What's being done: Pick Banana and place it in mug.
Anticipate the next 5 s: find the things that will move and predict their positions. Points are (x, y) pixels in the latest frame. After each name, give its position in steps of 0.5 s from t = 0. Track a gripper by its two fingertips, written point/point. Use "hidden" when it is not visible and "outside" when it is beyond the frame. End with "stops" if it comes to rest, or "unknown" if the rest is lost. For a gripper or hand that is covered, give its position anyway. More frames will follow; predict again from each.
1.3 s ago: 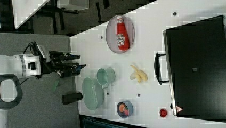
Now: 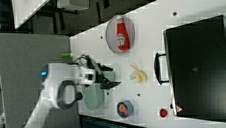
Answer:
peeled yellow toy banana: (139, 75) (139, 75) (139, 75) (137, 76) (134, 77) (115, 75) (92, 75) (85, 80) (90, 82) (95, 84) (98, 84)
black robot gripper: (113, 69)/(121, 83) (124, 71)/(132, 83) (136, 72)/(143, 83) (136, 74)/(142, 83) (133, 75)/(137, 82) (113, 73)/(116, 80) (90, 74)/(93, 80) (83, 78)/(86, 85) (88, 80)/(91, 86) (94, 82)/(95, 87) (95, 79)/(97, 88)

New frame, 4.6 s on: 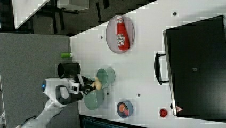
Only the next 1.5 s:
peeled yellow toy banana: (96, 84) (99, 84) (101, 81) (102, 77)
black robot gripper: (95, 82)/(97, 87) (95, 78)/(97, 88) (89, 74)/(94, 87) (78, 70)/(87, 84)

